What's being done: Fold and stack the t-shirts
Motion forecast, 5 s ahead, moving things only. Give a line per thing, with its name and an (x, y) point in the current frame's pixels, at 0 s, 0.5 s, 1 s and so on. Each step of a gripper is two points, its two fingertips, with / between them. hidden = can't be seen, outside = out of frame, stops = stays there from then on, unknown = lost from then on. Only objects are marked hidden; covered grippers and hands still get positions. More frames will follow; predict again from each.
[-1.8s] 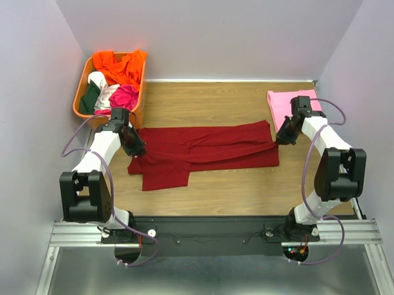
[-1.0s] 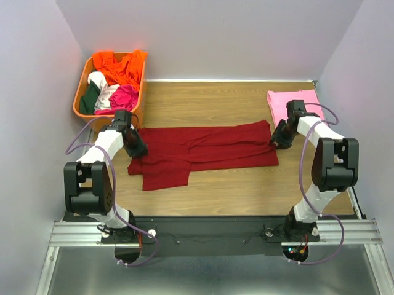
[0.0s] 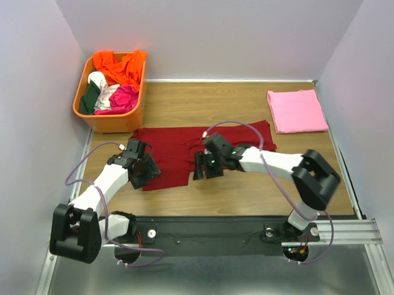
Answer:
robot's left gripper: (146, 184)/(158, 176) (146, 184)/(158, 176) (146, 184)/(158, 176) (142, 185)/(153, 179) (149, 182)/(149, 182) (145, 158)/(145, 158) (150, 143)/(150, 143) (151, 140)/(153, 139) (149, 136)/(161, 133) (182, 148)/(198, 148) (208, 158)/(217, 159)
robot's right gripper: (194, 177)/(206, 176) (178, 180)/(187, 179) (183, 178)/(183, 178) (183, 178)/(183, 178) (184, 178)/(184, 178) (182, 166)/(182, 166) (187, 144)/(187, 144) (189, 138)/(191, 138) (203, 131)/(210, 131) (247, 148)/(260, 148) (260, 155)/(268, 156)

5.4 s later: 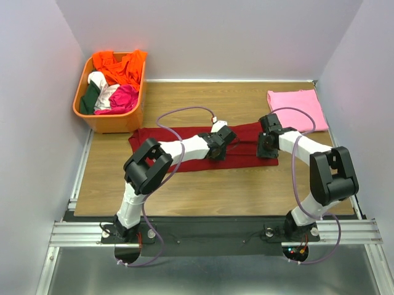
dark red t-shirt: (203, 148) (203, 148) (203, 148) (203, 148) (203, 148) (203, 149) (203, 150) (203, 151) (204, 152) (209, 155) (217, 160)
robot's left gripper: (210, 155)/(219, 156) (211, 147)/(219, 148) (208, 140)/(220, 141) (184, 127)/(195, 125) (148, 163)/(154, 159) (138, 170)/(142, 165) (139, 174)/(142, 170) (135, 170)/(141, 162) (160, 152)/(169, 147) (170, 150)/(179, 147) (194, 123)/(203, 124)
robot's right gripper: (261, 157)/(268, 157) (262, 146)/(268, 147) (259, 135)/(266, 137) (261, 130)/(267, 133) (266, 139)/(269, 142) (269, 141)/(272, 144) (266, 155)/(270, 159) (267, 144)/(273, 149) (238, 140)/(246, 141) (244, 164)/(251, 165) (226, 191)/(235, 192)

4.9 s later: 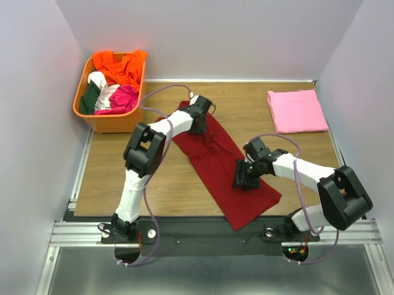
dark red t-shirt: (219, 163) (207, 151) (204, 148) (202, 146) (202, 146) (201, 146) (199, 147) stops
robot's left gripper: (190, 131)/(199, 131) (188, 109)/(198, 110) (190, 107)/(201, 108) (200, 117)/(206, 118) (202, 128)/(211, 128) (195, 172)/(198, 172) (187, 175)/(189, 174) (184, 174)/(190, 173) (213, 180)/(219, 181) (214, 191)/(220, 193) (217, 189)/(225, 190)
robot's right gripper: (232, 189)/(241, 190) (207, 179)/(216, 181) (209, 164)/(219, 165) (222, 166)/(233, 167) (237, 149)/(245, 150) (234, 177)/(238, 178) (226, 198)/(230, 198) (216, 135)/(218, 135) (213, 128)/(213, 128) (213, 131)/(213, 131) (214, 131)/(214, 131)

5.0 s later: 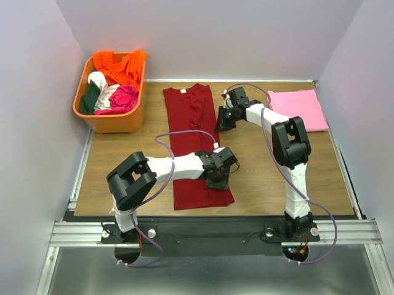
robot's left gripper: (218, 189)/(225, 190) (221, 191)/(221, 191) (219, 196)/(219, 196) (214, 197)/(214, 197) (213, 199)/(213, 199) (211, 190)/(223, 193) (193, 195)/(199, 195) (191, 197)/(197, 197) (193, 196)/(199, 196) (193, 193)/(199, 193) (183, 187)/(189, 186)
robot's right gripper: (214, 131)/(215, 131) (216, 132)/(216, 132) (217, 130)/(218, 130) (220, 128)/(220, 128) (220, 126)/(221, 126) (226, 126)/(229, 126) (218, 180)/(221, 180) (220, 205)/(223, 205) (213, 208)/(214, 208) (206, 205)/(208, 204) (208, 195)/(212, 194)

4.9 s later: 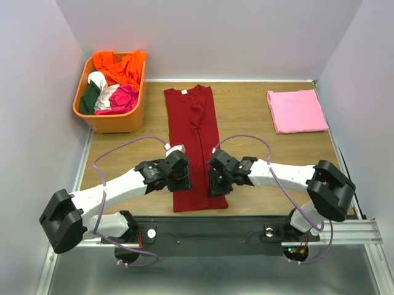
robot's left gripper: (185, 188)/(191, 187) (177, 186)/(183, 185) (177, 186)/(183, 185) (178, 186)/(184, 185) (179, 186)/(186, 185) (179, 187)/(185, 186) (179, 186)/(185, 185) (179, 186)/(185, 185) (182, 187)/(188, 186) (182, 190)/(188, 189) (181, 199)/(187, 198)
robot's right gripper: (208, 196)/(212, 195) (211, 196)/(214, 195) (210, 193)/(210, 193) (209, 190)/(212, 190) (211, 188)/(214, 187) (209, 188)/(211, 188) (210, 188)/(211, 188) (210, 187)/(210, 187) (206, 187)/(206, 187) (206, 185)/(207, 185) (211, 202)/(212, 202)

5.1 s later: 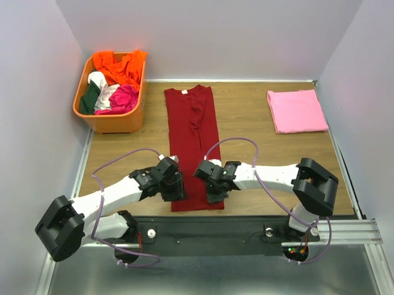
dark red t-shirt: (194, 149) (194, 149) (194, 149) (194, 149) (194, 149) (194, 149) (194, 147) (195, 142) (196, 137) (195, 131) (195, 129)
robot's left gripper: (180, 198)/(186, 197) (170, 202)/(180, 200) (169, 209)/(177, 207) (171, 209)/(176, 208) (174, 208)/(176, 208) (174, 208)/(177, 208) (176, 208)/(176, 208) (178, 206)/(178, 206) (182, 170)/(182, 170) (176, 145)/(176, 145) (173, 138)/(173, 138)
robot's right gripper: (210, 202)/(211, 201) (220, 203)/(233, 202) (220, 204)/(229, 204) (218, 201)/(226, 201) (220, 200)/(227, 200) (220, 202)/(226, 202) (218, 204)/(218, 204) (227, 207)/(227, 207) (226, 162)/(226, 162) (224, 134)/(224, 134) (221, 130)/(221, 130)

